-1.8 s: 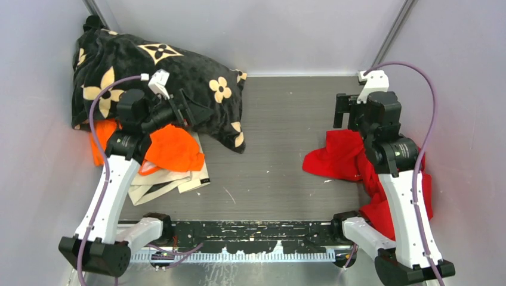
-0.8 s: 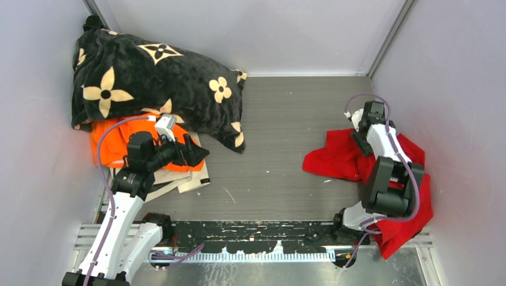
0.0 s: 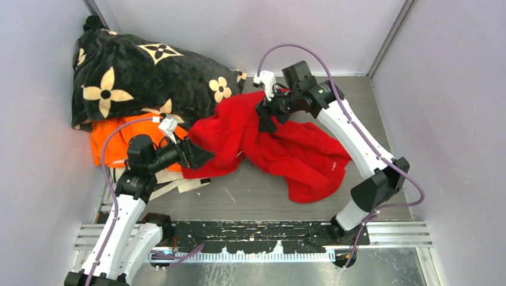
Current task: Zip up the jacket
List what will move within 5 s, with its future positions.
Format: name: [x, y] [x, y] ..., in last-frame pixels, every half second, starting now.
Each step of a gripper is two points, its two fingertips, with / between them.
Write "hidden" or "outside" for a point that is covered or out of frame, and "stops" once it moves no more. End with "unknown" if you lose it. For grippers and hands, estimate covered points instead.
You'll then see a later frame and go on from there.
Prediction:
red jacket: [267, 146] [262, 146] [257, 147] [257, 147] [264, 147] [274, 144] [284, 138] [292, 136] [293, 135] [289, 125] [278, 124]
robot's left gripper: [202, 147]/[214, 153] [200, 148]/[215, 150] [187, 148]/[209, 152] [186, 155]/[201, 160] [207, 148]/[207, 148] [247, 99]/[247, 99] [260, 76]/[260, 76] [214, 104]/[228, 111] [220, 151]/[234, 160] [228, 132]/[228, 132] [163, 68]/[163, 68]
robot's right gripper: [260, 129]/[269, 116] [280, 162]/[287, 145] [288, 180]/[290, 161] [288, 181]/[288, 161] [288, 186]/[287, 165] [275, 156]/[274, 129] [262, 126]/[263, 125] [287, 88]/[287, 88] [283, 77]/[283, 77] [297, 73]/[297, 73] [350, 44]/[350, 44]

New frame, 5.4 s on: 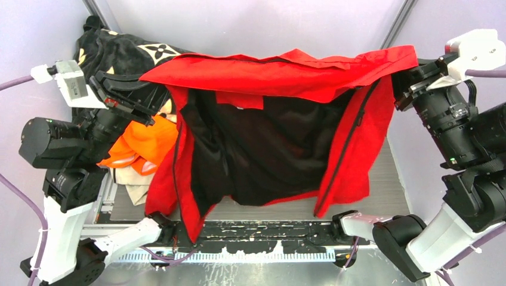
red jacket: [269, 130] [259, 138] [266, 146] [267, 148] stops
robot's left gripper: [178, 68]/[178, 68] [225, 44]/[225, 44] [217, 75]/[239, 72] [201, 120]/[218, 122] [187, 179]/[201, 166] [190, 193]/[206, 179] [196, 196]/[208, 185] [204, 177]/[204, 177] [269, 203]/[269, 203] [258, 207]/[262, 217] [245, 172]/[260, 190]
robot's right gripper: [387, 52]/[387, 52] [335, 55]/[335, 55] [313, 79]/[335, 75] [288, 124]/[300, 111] [284, 138]/[293, 126] [285, 139]/[294, 127] [285, 140]/[293, 129] [287, 138]/[296, 127] [310, 117]/[326, 116] [309, 119]/[323, 119] [309, 121]/[323, 120]

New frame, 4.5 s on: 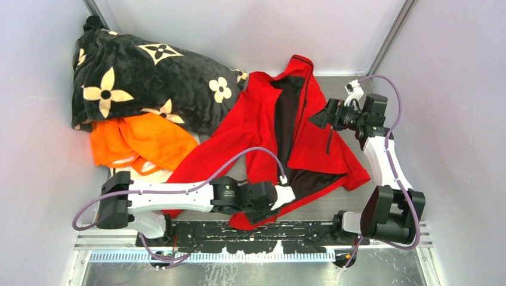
robot's left gripper: [259, 206]/[263, 217] [243, 168]/[259, 183] [235, 124]/[254, 130] [232, 121]/[252, 127] [229, 121]/[248, 129] [232, 122]/[249, 130] [232, 124]/[249, 131] [231, 123]/[249, 131] [231, 123]/[249, 131] [233, 125]/[250, 132] [256, 131]/[264, 136]
robot's right gripper: [309, 119]/[323, 119] [309, 121]/[323, 120] [310, 124]/[325, 119] [311, 127]/[326, 120] [312, 133]/[325, 126] [313, 129]/[326, 126] [307, 108]/[314, 110] [309, 93]/[316, 95] [302, 95]/[305, 96] [306, 100]/[306, 100] [303, 109]/[303, 109]

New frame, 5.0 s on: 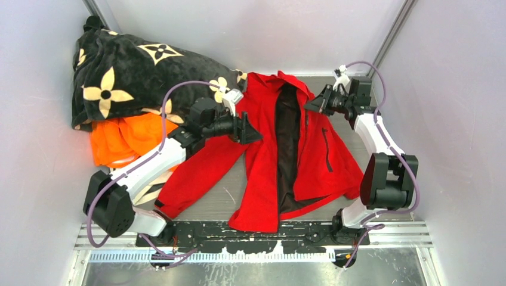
robot's left gripper: [254, 131]/[263, 136] [264, 145]/[271, 142] [262, 143]/[270, 140] [254, 147]/[263, 144] [246, 148]/[254, 146] [246, 149]/[254, 147] stops
robot's right gripper: [303, 107]/[303, 107] [285, 132]/[285, 132] [276, 150]/[280, 148] [274, 152]/[282, 145] [273, 155]/[279, 150] [277, 149]/[281, 146] [274, 148]/[281, 144] [272, 145]/[278, 142] [267, 141]/[273, 138] [274, 140]/[274, 140] [274, 141]/[275, 141]

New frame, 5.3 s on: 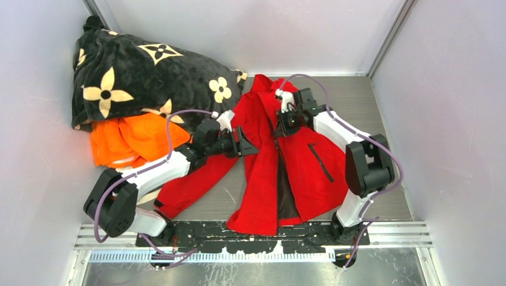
robot's left gripper: [250, 152]/[258, 150] [264, 150]/[271, 148] [272, 147]/[277, 145] [277, 148]/[277, 148] [276, 149]/[276, 149] [278, 158]/[278, 158] [279, 164]/[279, 164] [284, 180]/[284, 180] [285, 189]/[285, 189] [284, 194]/[284, 194] [284, 196]/[284, 196]
robot's right gripper: [275, 136]/[275, 136] [274, 135]/[274, 135] [273, 135]/[273, 135] [273, 135]/[273, 135] [275, 134]/[275, 134] [276, 134]/[276, 134] [282, 127]/[282, 127] stops

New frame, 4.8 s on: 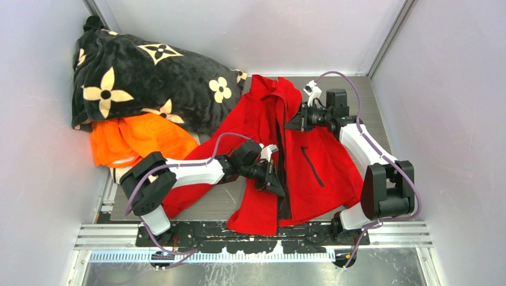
robot's left gripper: [284, 195]/[284, 195] [284, 198]/[284, 198] [283, 204]/[283, 204] [283, 209]/[283, 209] [281, 221]/[281, 221] [280, 229]/[280, 229] [277, 236]/[277, 236] [277, 196]/[284, 200] [277, 183]/[288, 189] [283, 190]/[291, 193] [292, 191]/[292, 191]

